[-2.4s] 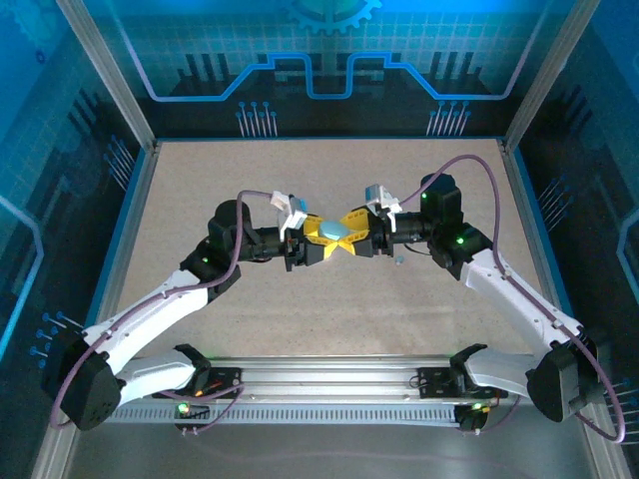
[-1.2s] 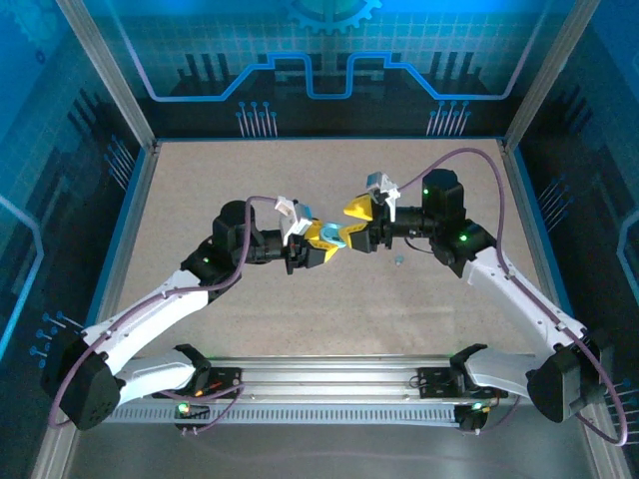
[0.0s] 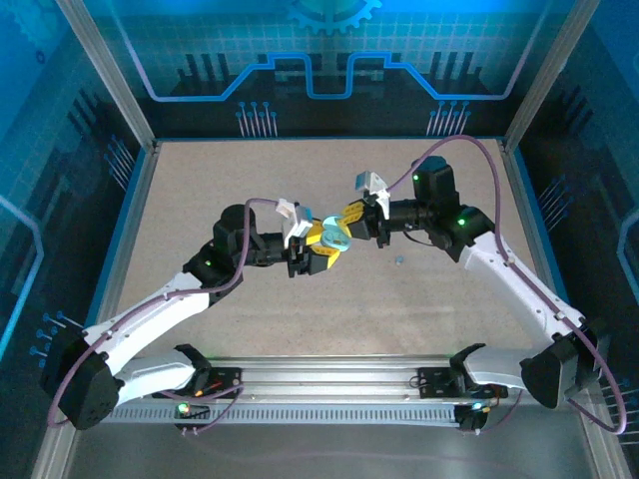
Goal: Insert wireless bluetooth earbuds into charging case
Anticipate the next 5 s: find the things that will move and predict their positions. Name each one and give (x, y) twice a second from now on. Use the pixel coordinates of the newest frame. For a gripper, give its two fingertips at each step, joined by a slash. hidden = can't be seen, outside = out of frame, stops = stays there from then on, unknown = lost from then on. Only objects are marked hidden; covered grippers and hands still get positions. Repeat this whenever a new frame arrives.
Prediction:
light blue earbud: (399, 259) (399, 259) (399, 259) (399, 259) (399, 259) (399, 259) (399, 259) (399, 259) (398, 260) (391, 261) (383, 262)
robot's left gripper: (333, 231)/(339, 250) (334, 230)/(340, 253) (334, 230)/(341, 253) (335, 232)/(340, 250) (335, 234)/(339, 247) (333, 231)/(338, 243) (332, 228)/(337, 240) stops
robot's right gripper: (339, 220)/(340, 217) (339, 219)/(340, 216) (338, 218)/(339, 215) (338, 218)/(339, 215) (338, 221)/(343, 210) (374, 185)/(387, 173) (390, 209)/(403, 212) (395, 236)/(409, 241) (395, 252)/(408, 256) (393, 256)/(403, 258) (374, 258)/(385, 259)

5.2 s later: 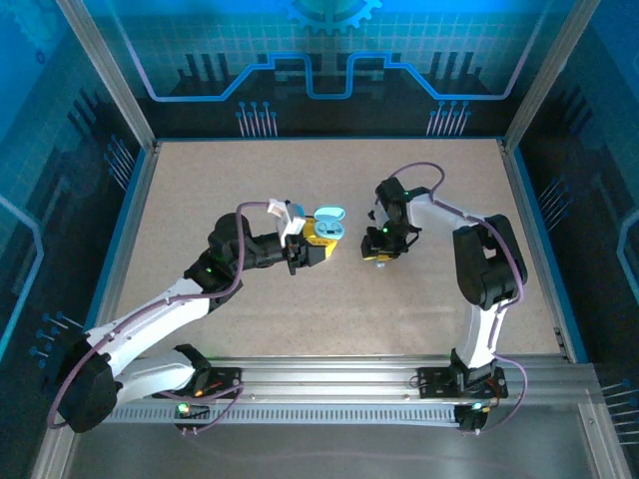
light blue earbud: (380, 262) (380, 263) (375, 266) (369, 271) (365, 273) (365, 273) (365, 273) (367, 273) (373, 273) (378, 275) (378, 276)
robot's right gripper: (369, 256)/(379, 257) (373, 253)/(385, 252) (371, 260)/(382, 259) (362, 266)/(373, 265) (352, 267)/(362, 267) (359, 264)/(371, 264) (360, 266)/(371, 266) (363, 272)/(372, 271) (370, 274)/(378, 274) (377, 268)/(386, 270) (379, 265)/(391, 267)

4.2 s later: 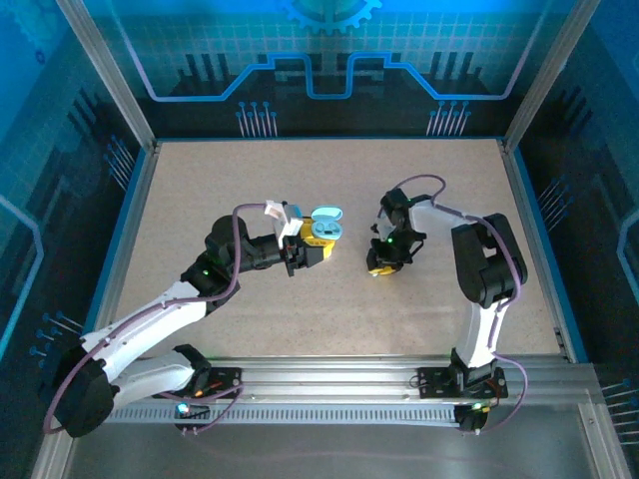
light blue earbud: (376, 273) (378, 276) (378, 276) (378, 276) (379, 277) (379, 277) (379, 278) (377, 272) (365, 241) (357, 233) (349, 224)
robot's right gripper: (374, 270)/(381, 271) (378, 267)/(388, 269) (378, 268)/(389, 270) (374, 270)/(385, 272) (373, 269)/(383, 271) (375, 271)/(383, 271) (375, 272)/(383, 272) (377, 274)/(381, 274) (359, 225)/(362, 227) (352, 210)/(353, 212) (346, 207)/(348, 209)

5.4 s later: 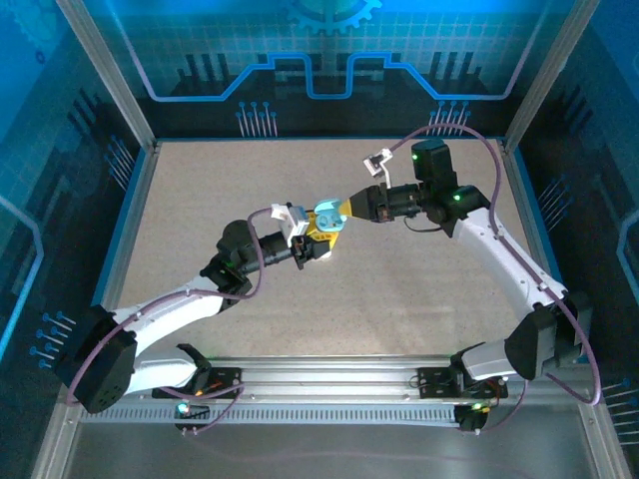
light blue earbud: (342, 218) (342, 218) (341, 218) (339, 220) (336, 222) (335, 222) (332, 221) (327, 221) stops
light blue earbud: hidden hidden hidden hidden hidden hidden (381, 215) (381, 215) (381, 215) (383, 217) (379, 238)
robot's right gripper: (342, 208)/(343, 209) (340, 209)/(342, 210) (342, 206)/(344, 206) (340, 210)/(342, 210) (338, 212)/(342, 213) (338, 211)/(345, 212) (389, 181)/(398, 183) (385, 210)/(396, 213) (377, 211)/(389, 213) (382, 212)/(389, 213) (380, 233)/(386, 233)

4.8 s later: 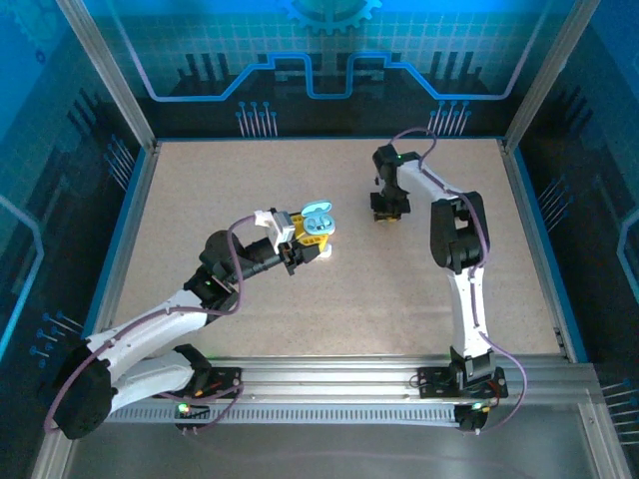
light blue earbud: (384, 220) (370, 266) (371, 281) (371, 289) (371, 289) hidden hidden (375, 283) stops
robot's right gripper: (383, 219)/(389, 219) (369, 263)/(375, 261) (367, 282)/(374, 280) (368, 286)/(378, 283) (370, 288)/(383, 285) (379, 288)/(393, 284) (384, 282)/(398, 278) (372, 273)/(386, 274) (371, 277)/(382, 278) stops

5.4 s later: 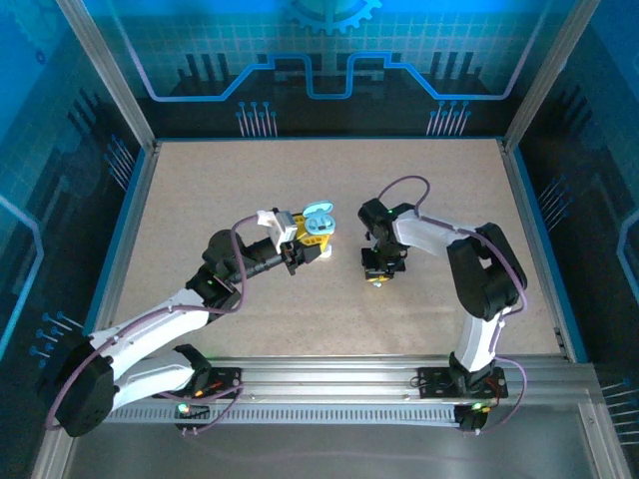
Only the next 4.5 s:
light blue charging case: (319, 220) (325, 219) (330, 219) (337, 219) (343, 218) stops
light blue earbud: (326, 223) (331, 222) (336, 222) (343, 222) (349, 221) hidden hidden hidden hidden (350, 217)
light blue earbud: (377, 283) (372, 263) (367, 243) (360, 229) (348, 225) (343, 222) stops
robot's left gripper: (319, 219)/(327, 231) (323, 221)/(330, 232) (328, 219)/(336, 229) (337, 219)/(345, 229) (345, 219)/(353, 229) (348, 219)/(356, 229) (347, 216)/(355, 226) stops
robot's right gripper: (374, 276)/(379, 277) (372, 247)/(376, 248) (365, 226)/(370, 227) (357, 218)/(362, 219) (342, 214)/(347, 215) (339, 210)/(343, 211) (338, 211)/(343, 212) (337, 212)/(344, 214) (340, 209)/(351, 211) (361, 188)/(374, 190)

